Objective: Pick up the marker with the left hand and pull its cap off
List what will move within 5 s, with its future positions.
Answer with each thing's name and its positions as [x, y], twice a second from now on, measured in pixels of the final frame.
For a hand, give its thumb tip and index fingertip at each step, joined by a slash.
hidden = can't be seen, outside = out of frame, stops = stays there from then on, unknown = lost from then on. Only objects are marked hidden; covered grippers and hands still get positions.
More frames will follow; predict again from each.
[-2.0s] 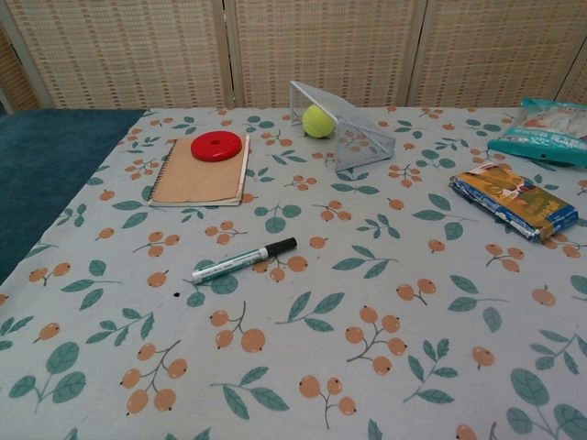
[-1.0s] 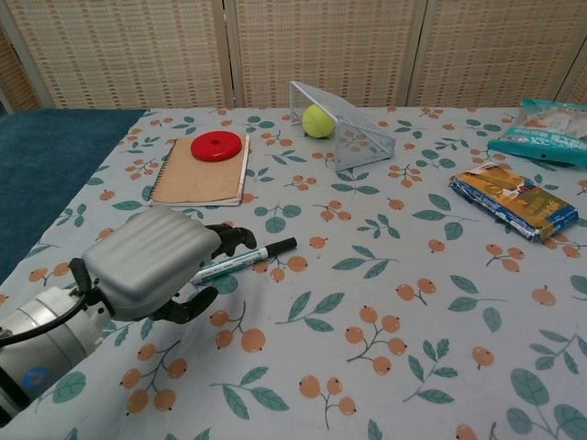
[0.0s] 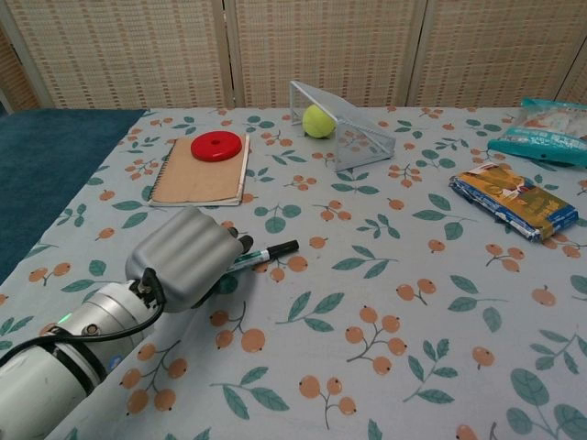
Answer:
green and white marker: [236, 264] [232, 262] [232, 267] [232, 267] [232, 267] [234, 270] [239, 256] [251, 239] [255, 237] [268, 245] [274, 251]
black marker cap: [283, 248] [280, 247] [282, 258] [282, 258] [282, 259] [285, 267] [295, 250] [314, 231] [321, 230] [336, 238] [345, 246]
left robot hand: [220, 278]/[243, 251] [206, 276]/[227, 252] [206, 277]/[226, 258] [216, 277]/[236, 256] [215, 277]/[231, 259] [218, 277]/[230, 261] [221, 266]/[235, 247] [231, 252]/[247, 231] [234, 251]/[251, 229] [247, 258]/[264, 236] [252, 264]/[271, 242]
right robot hand: outside outside outside outside outside outside outside [433, 234]/[419, 195] [384, 255]/[367, 216] [356, 253]/[348, 224] [346, 257]/[341, 233]

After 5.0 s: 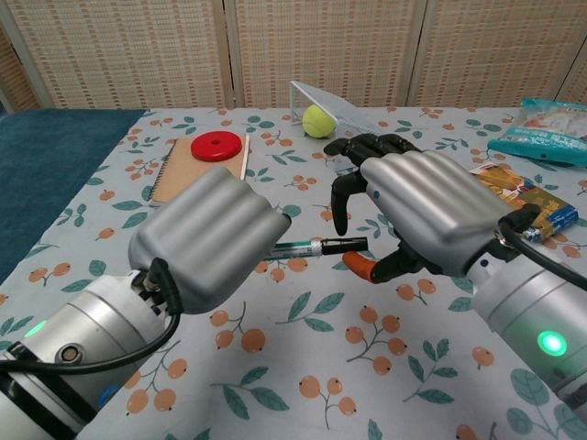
green and white marker: [274, 251] [277, 255] [277, 256] [282, 256] [285, 259] [288, 260] [283, 263] [286, 262] [284, 259] [276, 253] [269, 255]
black marker cap: [345, 246] [349, 250] [349, 247] [354, 248] [357, 248] [360, 248] [355, 248] [358, 246] [357, 259] [348, 247] [338, 249]
left robot hand: [252, 264]/[271, 242] [255, 268]/[274, 246] [256, 269]/[275, 247] [259, 271]/[279, 247] [260, 276]/[280, 249] [262, 278]/[282, 250] [259, 282]/[280, 253] [263, 282]/[283, 252] [259, 273]/[277, 250] [255, 269]/[273, 245] [248, 269]/[265, 246]
right robot hand: [346, 257]/[341, 233] [342, 263]/[341, 240] [338, 260]/[337, 237] [339, 262]/[338, 239] [343, 261]/[345, 239] [348, 262]/[352, 240] [348, 261]/[353, 239] [351, 259]/[358, 238] [355, 269]/[362, 252] [370, 255]/[379, 250] [372, 249]/[382, 246]

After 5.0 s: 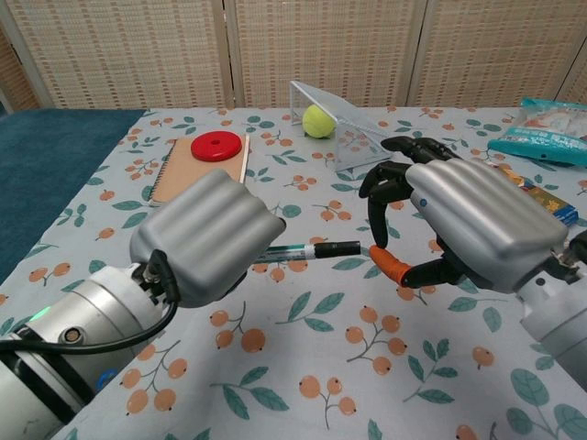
green and white marker: [269, 255] [271, 253] [283, 260] [282, 262] [284, 263] [282, 262] [281, 259] [281, 260] [263, 254] [241, 251] [236, 265]
black marker cap: [338, 249] [341, 247] [356, 256] [355, 260] [357, 260] [356, 256] [358, 248] [364, 245] [380, 251] [397, 264] [391, 291]
left robot hand: [248, 269]/[265, 246] [251, 268]/[269, 245] [261, 276]/[280, 251] [260, 277]/[279, 252] [262, 278]/[281, 254] [260, 277]/[279, 252] [259, 277]/[278, 250] [257, 277]/[277, 251] [239, 269]/[257, 246] [216, 264]/[234, 241] [209, 274]/[233, 248]
right robot hand: [372, 249]/[382, 246] [367, 273]/[334, 162] [349, 268]/[346, 247] [347, 272]/[343, 250] [346, 272]/[344, 250] [344, 269]/[344, 247] [347, 262]/[347, 240] [354, 259]/[355, 237] [370, 264]/[372, 243] [391, 270]/[386, 242] [395, 283]/[373, 233]

